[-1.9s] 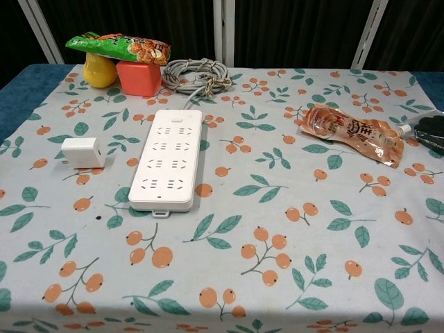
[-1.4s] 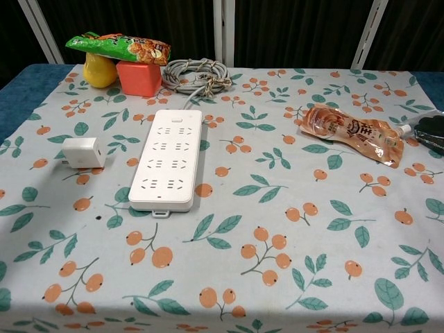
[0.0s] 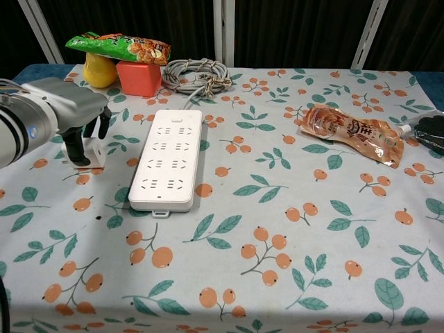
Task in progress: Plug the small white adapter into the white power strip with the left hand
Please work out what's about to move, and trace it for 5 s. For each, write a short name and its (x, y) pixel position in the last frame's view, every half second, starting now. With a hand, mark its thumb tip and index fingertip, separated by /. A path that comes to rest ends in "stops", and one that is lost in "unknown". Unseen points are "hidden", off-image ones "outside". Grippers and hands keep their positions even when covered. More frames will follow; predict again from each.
small white adapter: (83, 153) (82, 151) (103, 135) (130, 107) (118, 126) (105, 133) (102, 134) (102, 134) (102, 134) (101, 131) (110, 119)
left robot hand: (88, 163)/(101, 137) (89, 158)/(96, 139) (108, 141)/(113, 122) (131, 108)/(132, 92) (118, 128)/(117, 112) (98, 137)/(101, 118) (88, 134)/(101, 105) (94, 132)/(105, 106) (100, 133)/(107, 113) (101, 133)/(105, 116) (112, 122)/(117, 104)

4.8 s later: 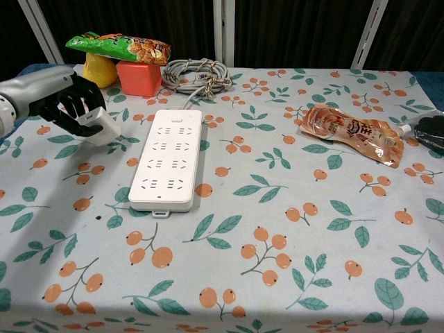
small white adapter: (99, 127) (126, 108) (149, 123) (148, 126) (151, 128) (150, 129) (150, 131) (152, 132) (153, 133) (152, 135) (151, 137)
left robot hand: (101, 128)/(104, 111) (127, 112)/(137, 92) (151, 127)/(161, 108) (151, 130)/(161, 112) (153, 131)/(164, 113) (153, 132)/(163, 114) (153, 135)/(163, 116) (155, 137)/(165, 118) (157, 139)/(166, 120) (157, 144)/(166, 124) (156, 146)/(166, 127)

